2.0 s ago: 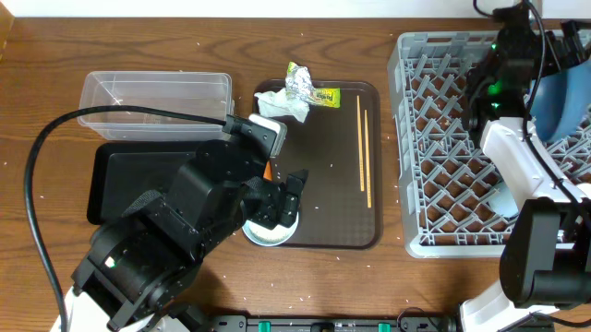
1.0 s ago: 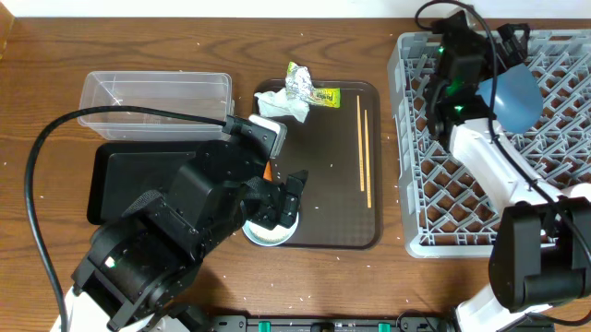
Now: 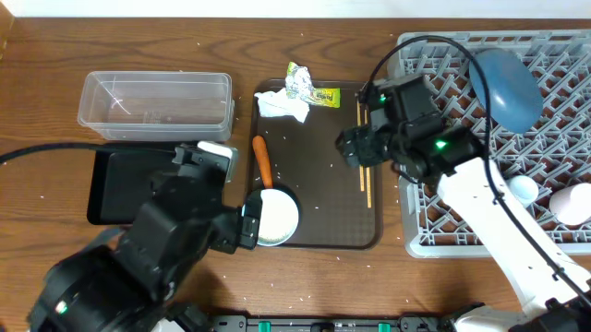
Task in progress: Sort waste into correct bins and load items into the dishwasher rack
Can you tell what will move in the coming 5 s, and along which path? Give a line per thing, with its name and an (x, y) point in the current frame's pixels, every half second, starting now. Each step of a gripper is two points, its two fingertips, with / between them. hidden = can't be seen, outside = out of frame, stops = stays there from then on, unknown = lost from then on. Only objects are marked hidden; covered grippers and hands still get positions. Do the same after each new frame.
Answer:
wooden chopstick: (360, 143) (360, 143) (358, 145) (355, 148) (394, 141) (419, 140) (421, 148) stops
wooden chopstick: (368, 159) (368, 159) (368, 159) (368, 159) (368, 159) (368, 159) (368, 159) (397, 142) (427, 126) (432, 136) hidden
left gripper: (251, 201)/(189, 189) (259, 200)/(203, 186) (262, 199)/(208, 184) (262, 199)/(208, 184) (262, 199)/(208, 184) (262, 199)/(208, 184) (262, 199)/(208, 184) (263, 198)/(209, 184) (264, 198)/(209, 183) (280, 198)/(235, 183) (299, 210)/(270, 190)
right gripper: (351, 152)/(368, 131) (354, 146)/(366, 138) (354, 144)/(363, 142) (352, 145)/(358, 143) (392, 137)/(398, 135) (400, 137)/(408, 136) (361, 149)/(373, 148) (393, 139)/(402, 138) (424, 129)/(431, 129) (429, 133)/(434, 139) (429, 134)/(430, 154)

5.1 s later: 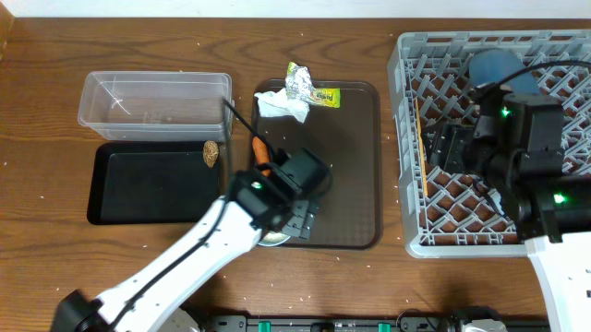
light blue bowl: (271, 218) (271, 218) (240, 201) (210, 184) (185, 172) (168, 170) (171, 170) (176, 171) (180, 172) stops
white rice: (272, 219) hidden hidden hidden hidden (166, 196) (161, 195) stops
left gripper: (303, 212)/(277, 191) (301, 219)/(292, 209) (263, 196)/(253, 189) (226, 172)/(215, 169) (193, 160)/(184, 161) (169, 165)/(163, 172) (173, 167)/(166, 173) (178, 169)/(172, 175) (182, 170)/(176, 176) stops

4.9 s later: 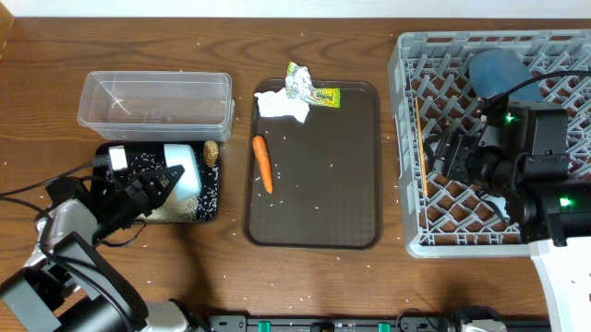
light blue bowl: (183, 172) (183, 170) (189, 172) (198, 171) (260, 156) (299, 163) (312, 181) (315, 185) (322, 171) (365, 121) (415, 110)
left gripper: (185, 168)/(178, 174) (185, 166)/(178, 173) (190, 167)/(184, 173) (198, 167)/(191, 173) (263, 162)/(257, 163) (308, 172)/(301, 168) (324, 190)/(317, 185) (326, 196)/(320, 190) (333, 185)/(328, 178) (378, 133)/(372, 129) (422, 111)/(416, 112)
right gripper: (428, 141)/(430, 167) (428, 141)/(430, 167) (428, 143)/(431, 169) (430, 145)/(433, 172) (431, 145)/(434, 172) (433, 145)/(436, 172) (433, 146)/(436, 174) (433, 148)/(435, 175) (441, 148)/(442, 175) (483, 146)/(478, 169) (511, 151)/(501, 172)

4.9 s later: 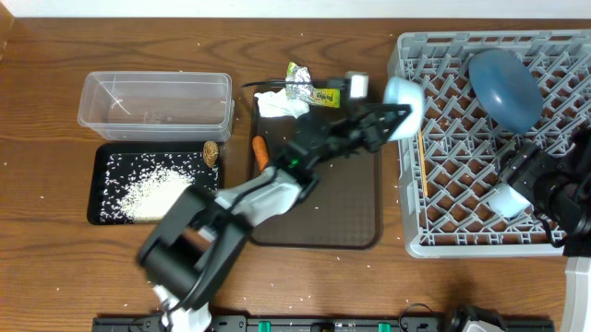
light blue bowl: (404, 109) (438, 118) (425, 126) (428, 123) (431, 120) (418, 128) stops
orange carrot: (263, 164) (263, 164) (263, 164) (263, 164) (263, 164) (263, 164) (263, 164) (264, 164) (266, 164) (269, 164) (248, 167)
left gripper: (411, 110)/(404, 112) (447, 113)/(441, 116) (443, 114)/(437, 119) (439, 110)/(433, 114) (434, 106)/(428, 110) (424, 96)/(415, 101) (370, 107)/(358, 102) (293, 155)/(259, 148) (287, 157)/(260, 151) (281, 160)/(262, 155) (256, 163)/(240, 159)

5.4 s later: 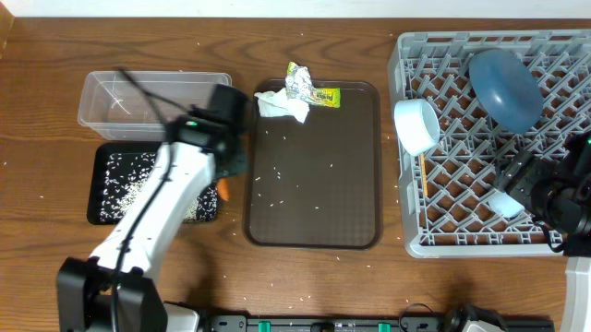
orange carrot: (219, 172) (199, 187) (186, 196) (185, 196) (185, 196) hidden hidden hidden (185, 196) stops
yellow-green foil wrapper: (310, 89) (310, 89) (310, 89) (310, 89) (312, 95) (316, 115) (320, 141) (331, 155) (313, 156) (206, 171) (191, 166)
crumpled white napkin: (282, 104) (282, 104) (282, 104) (282, 104) hidden hidden (268, 146) (268, 146) hidden (268, 146) (268, 146)
left gripper: (224, 166)/(211, 164) (212, 166)/(190, 165) (226, 152)/(200, 150) (278, 116)/(258, 110) (302, 105)/(288, 99) (304, 119)/(294, 114) (308, 134)/(299, 130) (316, 141)/(308, 136) (303, 148)/(295, 143) (203, 158)/(190, 155) (211, 155)/(174, 148)

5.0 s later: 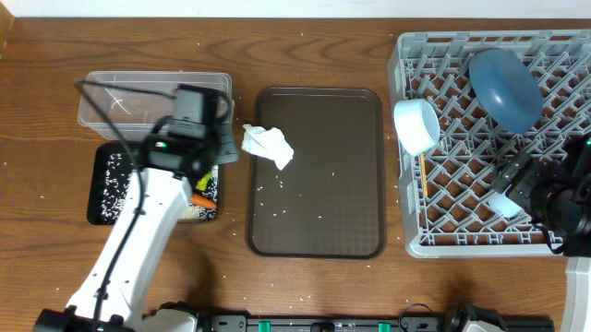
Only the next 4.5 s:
yellow-green foil wrapper: (191, 166) (176, 164) (176, 164) (176, 164) (178, 167) stops
crumpled white napkin: (268, 146) (268, 146) hidden hidden (184, 184) (184, 184) (183, 184) (182, 184) (178, 169) (170, 130)
left gripper: (211, 155)/(174, 148) (284, 148)/(257, 137) (277, 150)/(270, 147) (235, 158)/(227, 154) (189, 172)/(160, 170) (181, 168)/(146, 168) (181, 171)/(154, 172) (181, 174)/(163, 176) (176, 162)/(164, 164) (162, 128)/(153, 129)

